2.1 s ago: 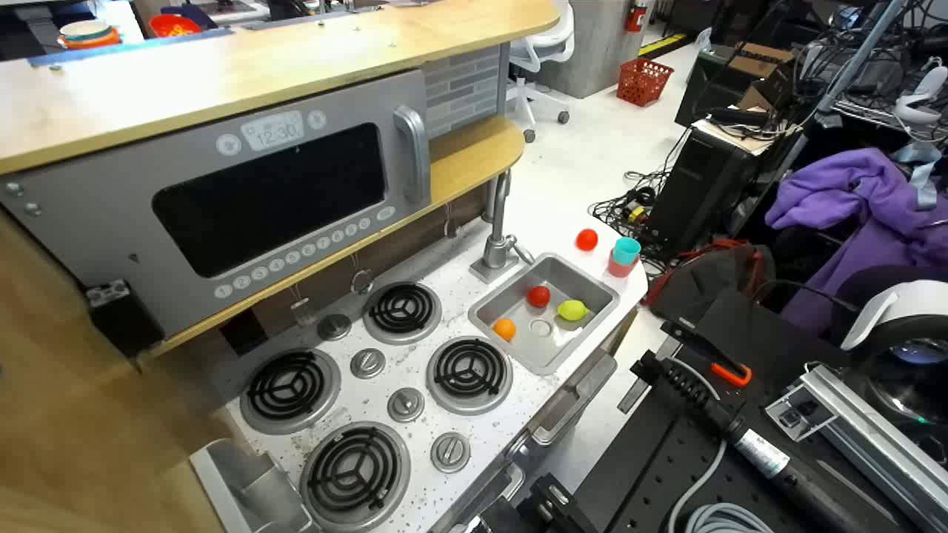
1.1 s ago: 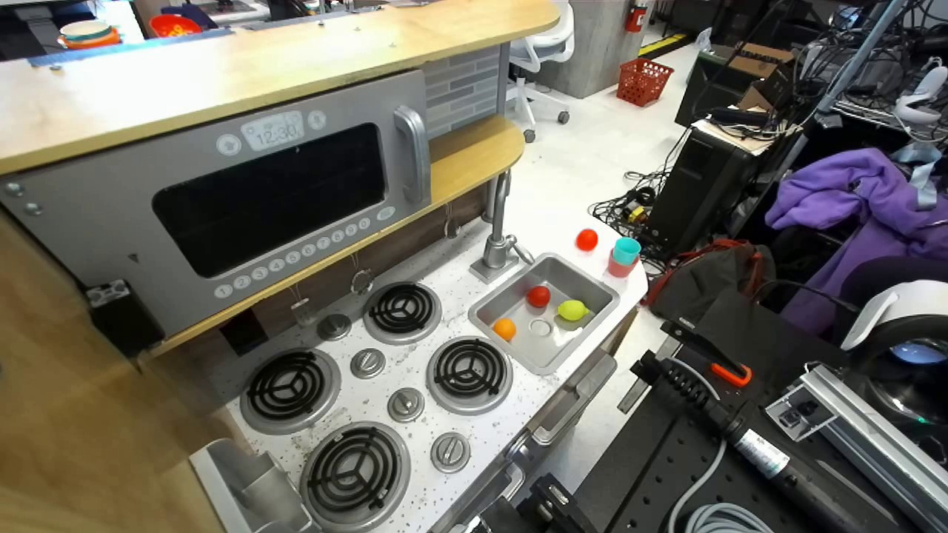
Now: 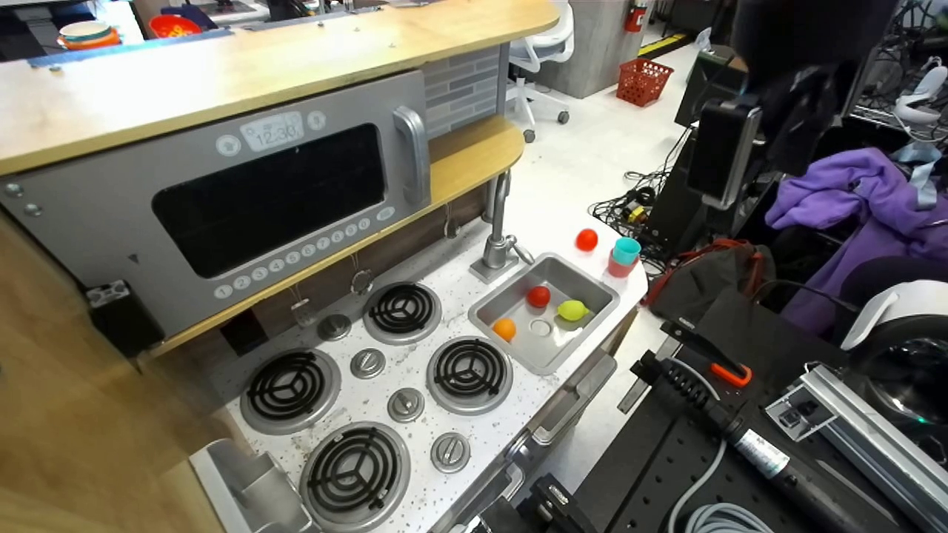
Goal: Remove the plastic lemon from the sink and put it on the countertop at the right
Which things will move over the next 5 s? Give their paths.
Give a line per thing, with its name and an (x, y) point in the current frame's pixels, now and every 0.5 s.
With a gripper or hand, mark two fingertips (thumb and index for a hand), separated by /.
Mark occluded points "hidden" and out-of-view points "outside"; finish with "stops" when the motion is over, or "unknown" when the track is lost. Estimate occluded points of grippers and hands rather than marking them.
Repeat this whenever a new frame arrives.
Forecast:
yellow-green plastic lemon: (572, 309) (572, 309) (572, 309) (572, 309) (572, 309) (572, 309) (571, 309) (570, 310) (577, 313) (582, 299) (582, 264)
operator's hand: outside outside outside (937, 225)/(921, 236) (925, 238)/(895, 257) (913, 274)/(879, 279) (914, 277)/(883, 281) (939, 267)/(919, 274) outside outside outside
gripper: (794, 166)/(729, 217) (696, 230)/(642, 266) (666, 235)/(617, 263) (635, 267)/(592, 290) (610, 282)/(572, 304) (596, 291)/(564, 317) (583, 300)/(555, 328) (574, 304)/(557, 322) (583, 307)/(565, 325) (589, 297)/(569, 314) (581, 258)/(556, 272)

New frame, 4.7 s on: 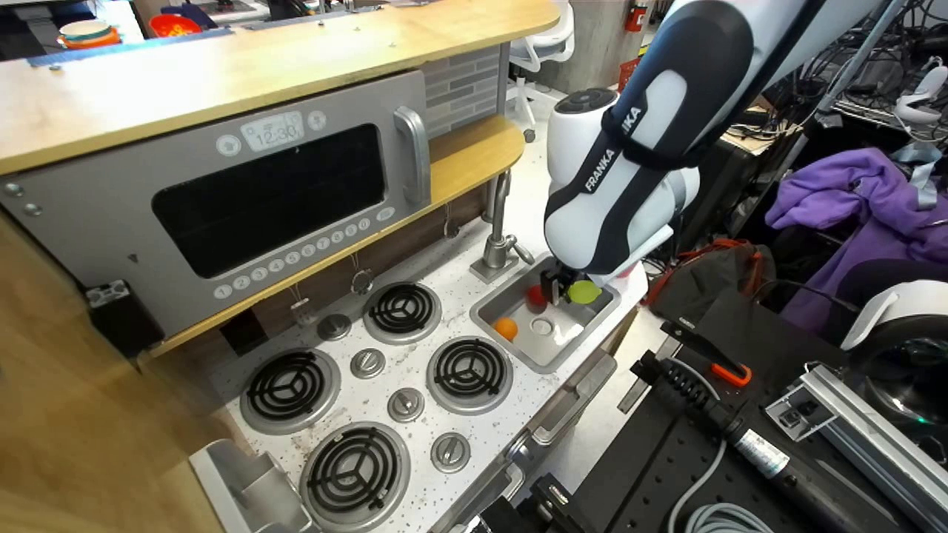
yellow-green plastic lemon: (584, 292) (582, 250) (595, 216) (613, 197) (609, 196) (594, 204) (578, 213) (566, 219) (564, 221) (578, 217) (586, 223)
operator's hand: outside outside (941, 144)/(927, 158) (921, 140)/(906, 156) (890, 147)/(872, 163) (858, 163)/(839, 180) (826, 180)/(806, 197) (805, 187)/(786, 202) (793, 192)/(774, 200) (781, 209)/(760, 208) (769, 219)/(745, 218)
gripper: (588, 287)/(566, 303) (580, 245)/(555, 256) (604, 213)/(576, 221) (629, 195)/(600, 200) (612, 196)/(584, 197) (579, 203)/(552, 203) (581, 214)/(556, 214) (578, 227)/(554, 228) (570, 222)/(546, 224) (588, 217)/(564, 221) (596, 223)/(572, 229)

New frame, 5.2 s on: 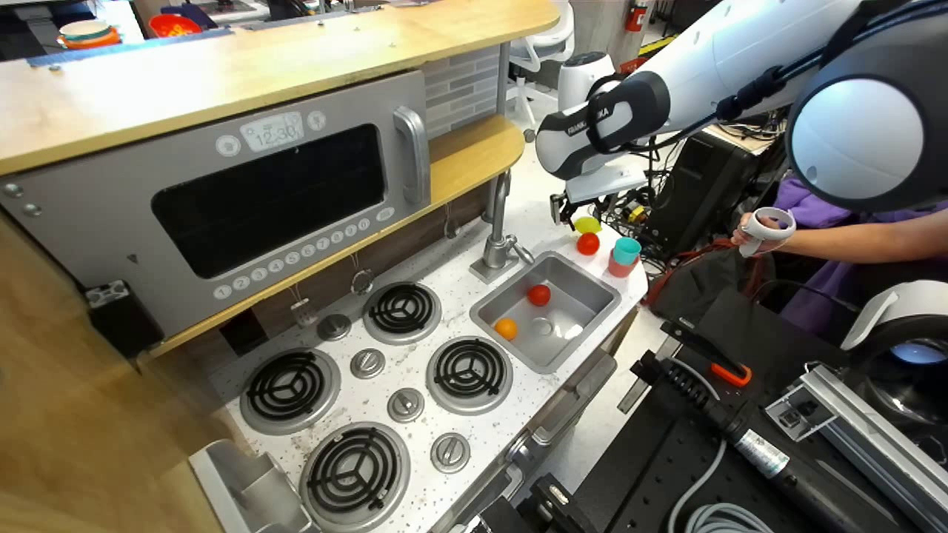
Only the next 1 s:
operator's hand: (766, 221)/(742, 221) (791, 198)/(774, 193) outside

